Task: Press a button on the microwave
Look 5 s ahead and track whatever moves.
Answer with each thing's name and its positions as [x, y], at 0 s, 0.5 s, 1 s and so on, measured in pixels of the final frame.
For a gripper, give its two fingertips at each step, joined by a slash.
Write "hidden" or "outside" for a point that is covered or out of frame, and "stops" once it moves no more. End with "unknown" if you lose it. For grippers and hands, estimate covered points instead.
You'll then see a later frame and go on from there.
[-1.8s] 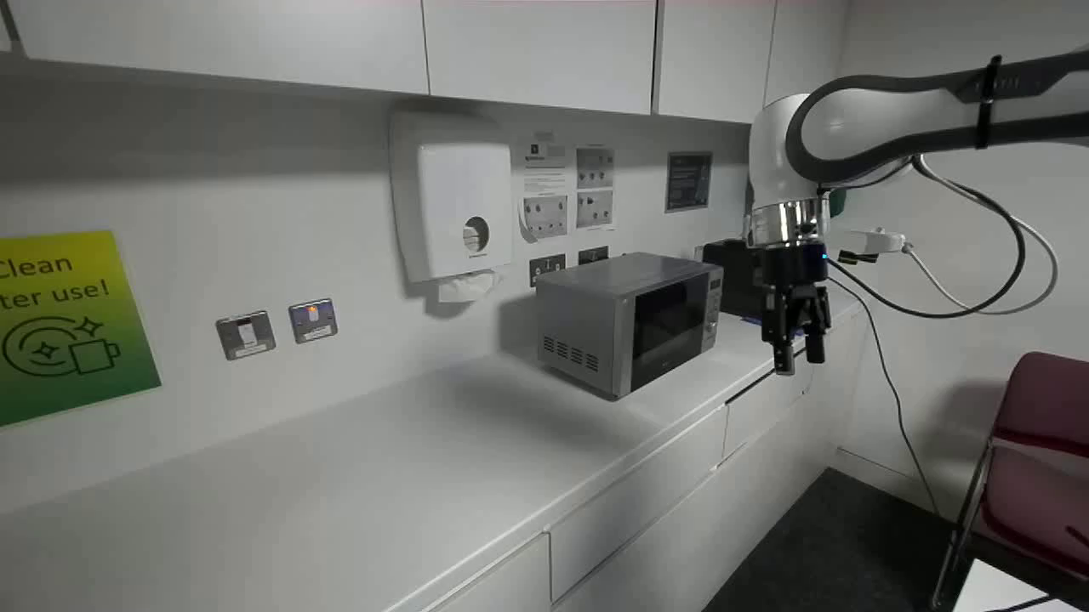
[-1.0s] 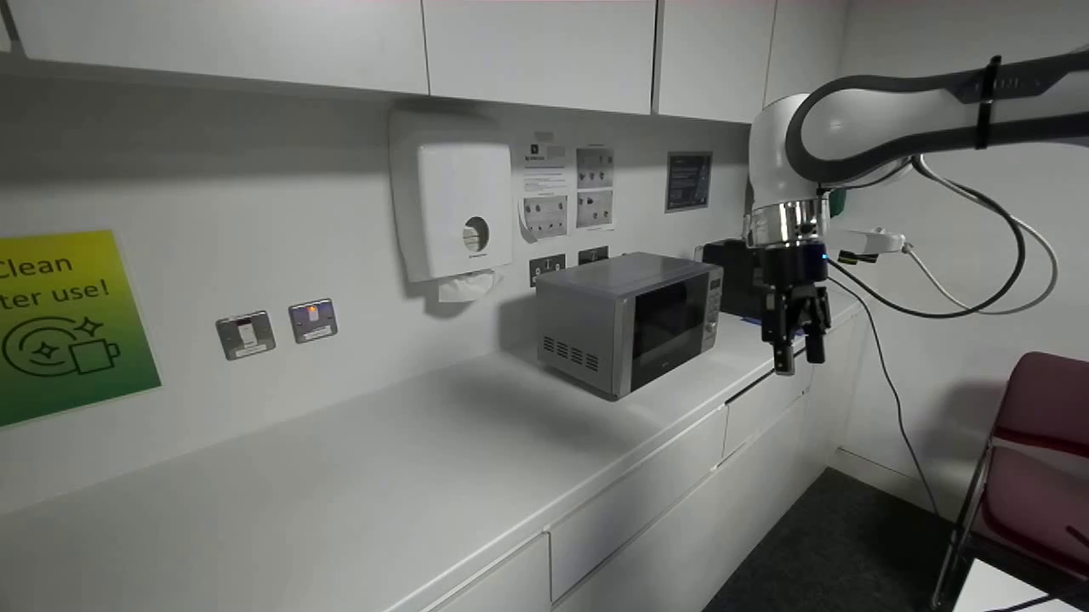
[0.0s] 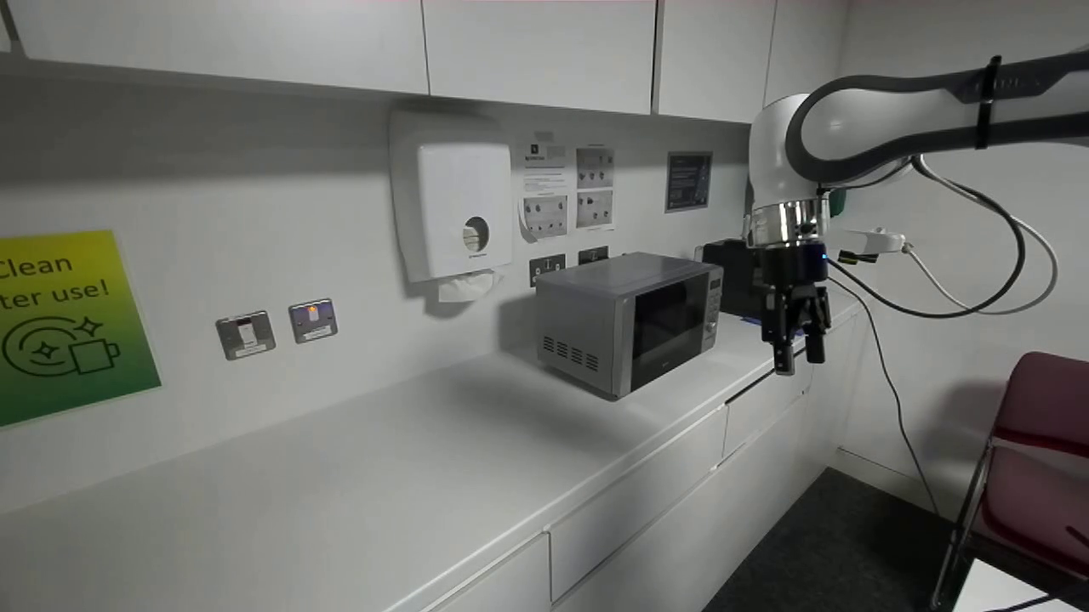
gripper: [812, 361]/[784, 372] [812, 361]/[784, 372] [812, 361]/[784, 372] [812, 361]/[784, 372] [812, 361]/[784, 372] [798, 361]/[768, 368] [766, 326]/[726, 319] [762, 313]/[718, 300] [761, 314]/[717, 300] [756, 309]/[713, 293] [751, 291]/[717, 264]

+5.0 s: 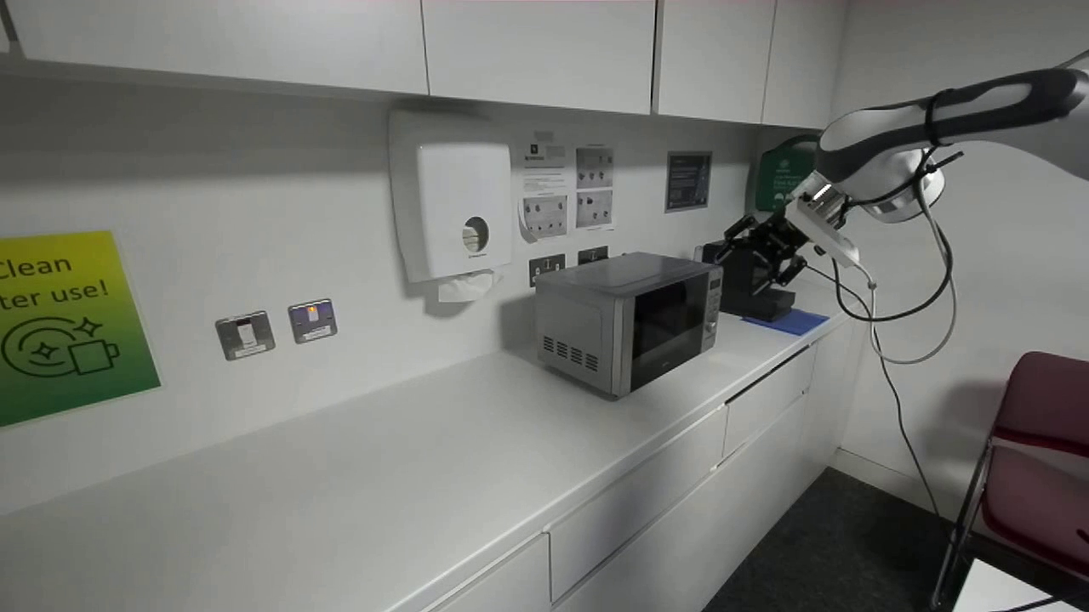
gripper: [751, 291]/[717, 264] [754, 275]/[730, 245] [754, 280]/[729, 251] [754, 280]/[730, 249] [771, 274]/[758, 239] [760, 288]/[752, 255] [739, 302]/[731, 269] [735, 308]/[726, 275] [742, 312]/[734, 279] [760, 318]/[758, 285] [753, 319]/[752, 301]

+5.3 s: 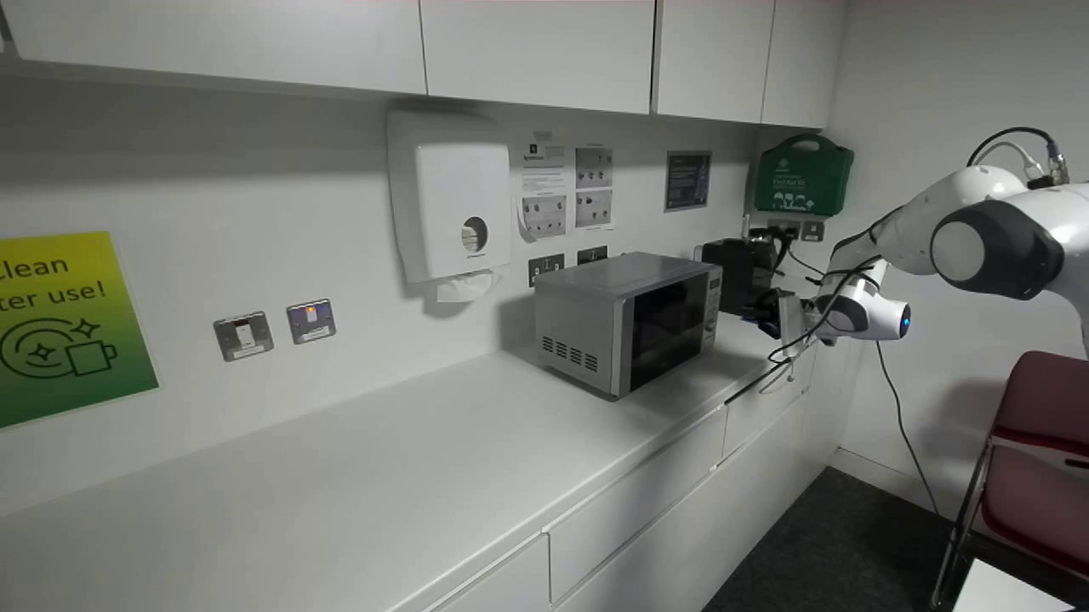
gripper: [744, 317]/[743, 310] [728, 306]/[728, 306] [721, 309]/[721, 309] [716, 310]/[716, 310] [715, 309]/[715, 309] [712, 309]/[712, 309] [711, 311]/[711, 311] [711, 311]/[711, 311] [711, 310]/[711, 310] [732, 314]/[732, 314] [795, 337]/[795, 337]

